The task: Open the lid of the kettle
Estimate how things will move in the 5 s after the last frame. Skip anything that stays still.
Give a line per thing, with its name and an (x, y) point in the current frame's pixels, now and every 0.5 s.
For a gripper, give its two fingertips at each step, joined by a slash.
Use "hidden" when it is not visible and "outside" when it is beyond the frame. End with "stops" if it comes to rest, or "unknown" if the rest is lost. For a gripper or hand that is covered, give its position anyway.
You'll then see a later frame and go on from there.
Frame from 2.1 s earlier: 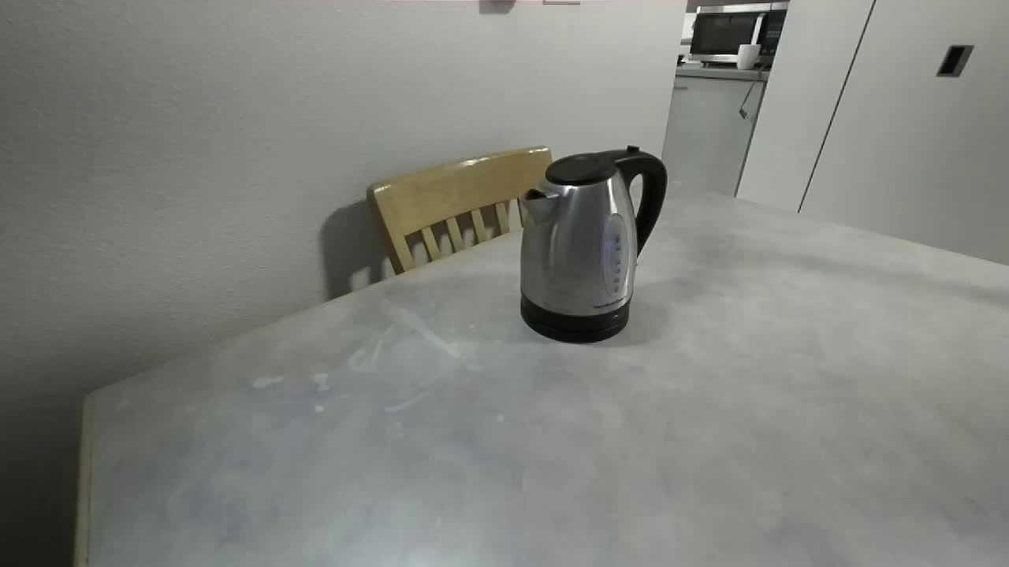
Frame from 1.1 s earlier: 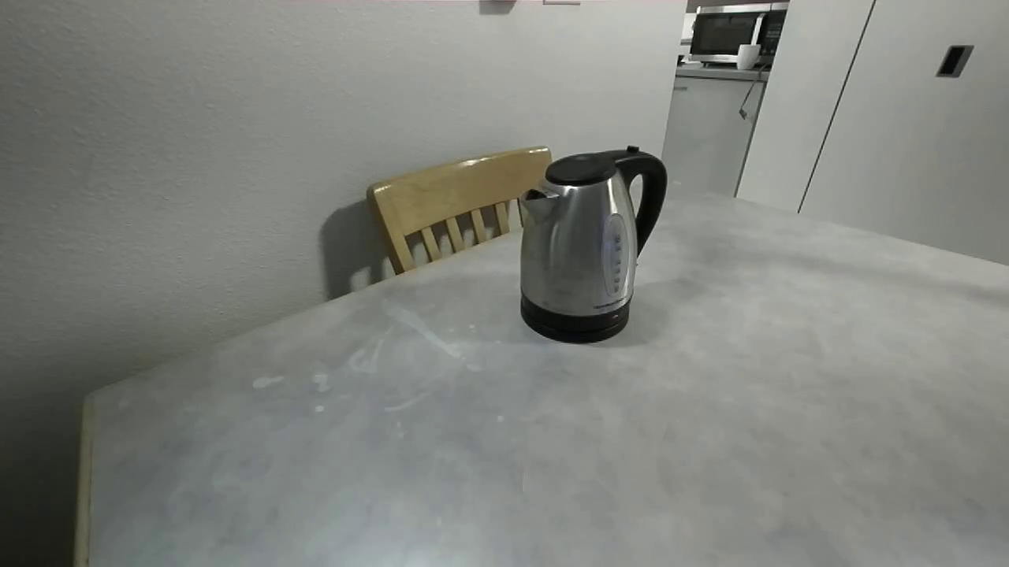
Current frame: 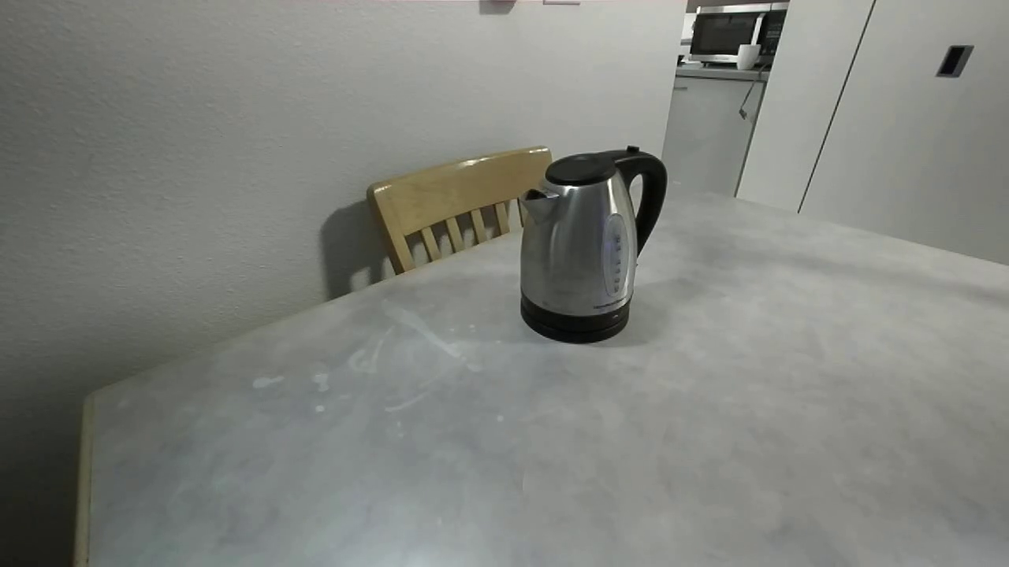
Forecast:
black robot gripper: outside outside outside outside outside outside (919, 50)/(945, 46) (840, 53)/(849, 53) (785, 58)/(788, 60) (760, 53)/(763, 54) (693, 45)/(698, 48)

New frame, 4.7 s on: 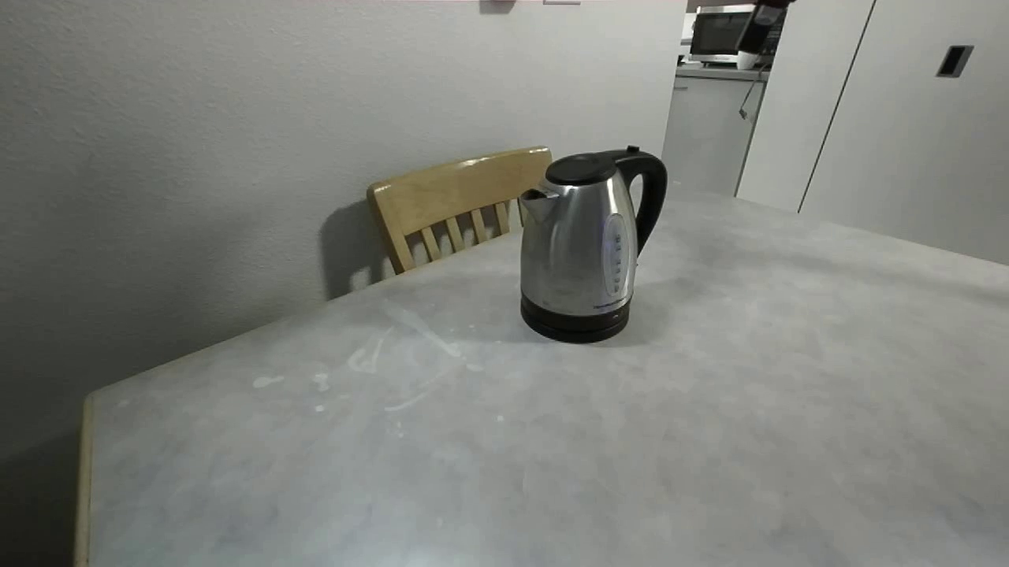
black kettle lid: (580, 167) (580, 167) (580, 167) (580, 167) (580, 167) (580, 167) (580, 167) (580, 167) (580, 167) (584, 160) (599, 132)
black robot gripper: (746, 50)/(749, 52) (667, 43)/(672, 46) (649, 76)/(654, 79) (635, 111)/(640, 114) (627, 131)/(631, 134) (627, 137)/(632, 140) (634, 143)/(639, 147) (640, 149)/(644, 152) (633, 135)/(638, 138) (637, 119)/(642, 122) (638, 144)/(643, 147)

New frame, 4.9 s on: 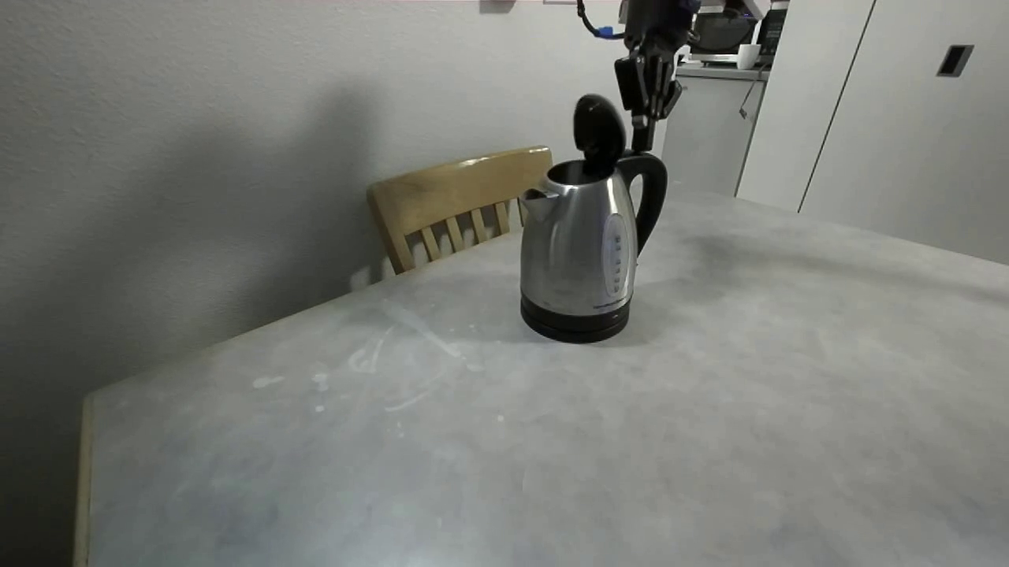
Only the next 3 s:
black robot gripper: (638, 148)/(643, 151) (635, 119)/(640, 123) (632, 87)/(637, 89) (631, 46)/(637, 49) (627, 43)/(638, 50) (622, 35)/(641, 50) (615, 19)/(645, 46)

